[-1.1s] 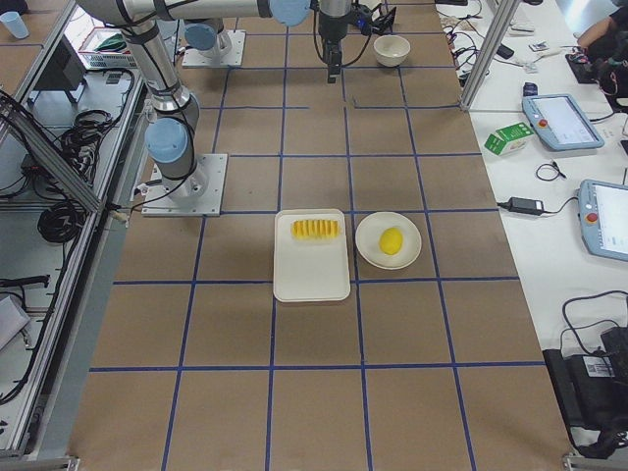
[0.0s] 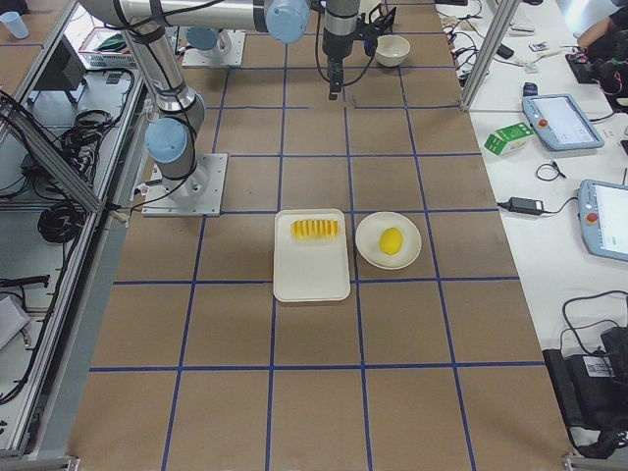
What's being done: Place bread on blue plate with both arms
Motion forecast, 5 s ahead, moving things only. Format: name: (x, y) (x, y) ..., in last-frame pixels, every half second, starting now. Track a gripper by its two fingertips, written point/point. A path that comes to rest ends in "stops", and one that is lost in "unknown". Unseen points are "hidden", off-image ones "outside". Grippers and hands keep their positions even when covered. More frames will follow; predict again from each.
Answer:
ridged yellow bread: (315, 229) (315, 229) (315, 229) (315, 229) (315, 229) (315, 229) (315, 228) (316, 227) (317, 221) (321, 207) (330, 174)
robot's right gripper: (331, 78)/(333, 99) (331, 107)/(329, 129) (324, 161)/(321, 184) (324, 189)/(323, 213) (327, 209)/(325, 233) (326, 215)/(324, 239) (323, 217)/(320, 241) (321, 221)/(319, 237) (322, 223)/(321, 227) (327, 206)/(326, 209) (337, 170)/(337, 173)

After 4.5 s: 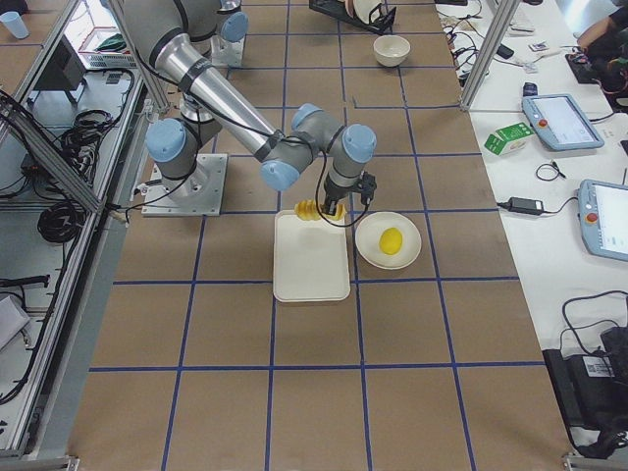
ridged yellow bread: (320, 210) (329, 177) (338, 144) (339, 124) (342, 110) (339, 99) (332, 92) (332, 98) (332, 103) stops
blue plate: hidden hidden (325, 48) (330, 82) (332, 98) stops
robot's left gripper: outside outside (333, 40)/(333, 40) (329, 74)/(329, 74) (325, 77)/(327, 78) (339, 34)/(346, 43) outside outside outside stops
robot's right gripper: (326, 209)/(325, 212) (337, 173)/(336, 176) (343, 142)/(343, 144) (343, 120)/(342, 122) (347, 108)/(347, 110) (345, 97)/(345, 99) (336, 89)/(335, 91) (337, 91)/(337, 93) (337, 85)/(335, 98) (341, 76)/(338, 93) (343, 71)/(337, 89)

